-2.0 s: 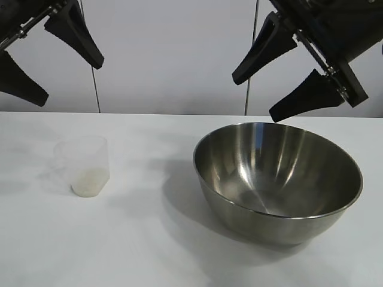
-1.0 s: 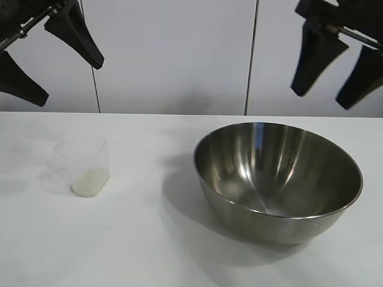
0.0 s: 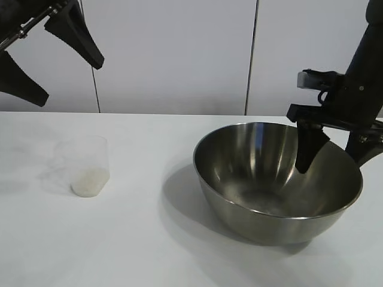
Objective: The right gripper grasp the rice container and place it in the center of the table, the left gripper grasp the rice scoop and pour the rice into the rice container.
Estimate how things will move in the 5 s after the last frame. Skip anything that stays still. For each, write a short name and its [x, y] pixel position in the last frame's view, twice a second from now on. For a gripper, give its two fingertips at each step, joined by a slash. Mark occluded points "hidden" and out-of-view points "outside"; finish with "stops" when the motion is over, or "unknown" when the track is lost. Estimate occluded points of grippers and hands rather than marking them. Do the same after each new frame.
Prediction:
stainless steel bowl: [278, 182] [250, 182] [235, 177] [227, 178] [242, 182] [244, 183] [243, 182] [225, 159] [175, 164] [164, 177] [163, 178]
right gripper: [302, 171]/[353, 168] [307, 158]/[321, 159] [300, 146]/[307, 148] [291, 142]/[298, 144] [305, 149]/[313, 150] [304, 156]/[312, 157] [300, 164]/[308, 164] [288, 147]/[295, 147] [242, 151]/[250, 151] [223, 160]/[246, 169] [258, 100]/[300, 107]

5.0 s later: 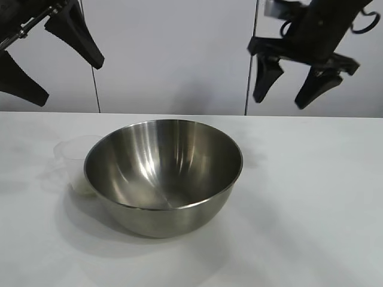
left gripper: [100, 65]/[44, 102] [100, 65]/[44, 102] [100, 65]/[44, 102] [100, 65]/[44, 102] [100, 65]/[44, 102] [100, 65]/[44, 102] [100, 65]/[44, 102] [100, 65]/[44, 102] [101, 65]/[45, 101] [78, 15]/[25, 30] outside

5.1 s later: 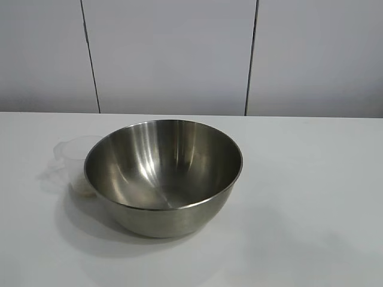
clear plastic rice scoop: [83, 165] [83, 165] [83, 165] [83, 165] [83, 165] [83, 165] [83, 165] [83, 165] [83, 165] [76, 165] [69, 146]
left gripper: outside outside outside [27, 135]/[28, 144] [37, 164]/[37, 173] [49, 170]/[48, 179] [59, 159]/[58, 168] [66, 171]/[64, 180] [68, 152]/[67, 161] [62, 152]/[61, 160] [57, 133]/[56, 141]

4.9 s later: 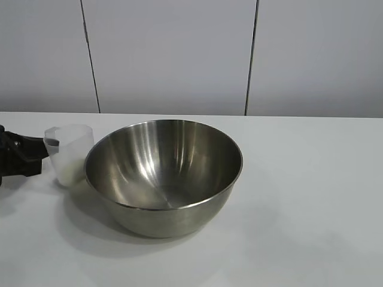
clear plastic rice scoop: [70, 154] [69, 105] [145, 102] [142, 101] [124, 108] [118, 115] [97, 87] [75, 58] [50, 60] [40, 126] [48, 164]
left gripper: [59, 142]/[57, 149] [54, 87]/[53, 95] [132, 67]/[130, 77] [142, 66]/[140, 74] [136, 70]/[131, 79] [138, 71]/[130, 81] [98, 54]/[94, 63] [57, 36]/[56, 44] [19, 49]/[19, 56] [12, 120]/[12, 128] [28, 153]/[28, 162]

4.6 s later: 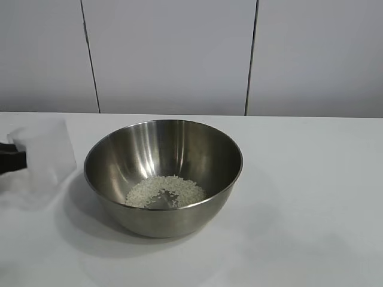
clear plastic rice scoop: [45, 154] [49, 168] [53, 179] [56, 182] stops
left gripper: [24, 146]/[25, 154] [29, 156]/[29, 165] [32, 168]/[30, 180] [25, 185]/[20, 209] outside outside outside outside outside outside outside

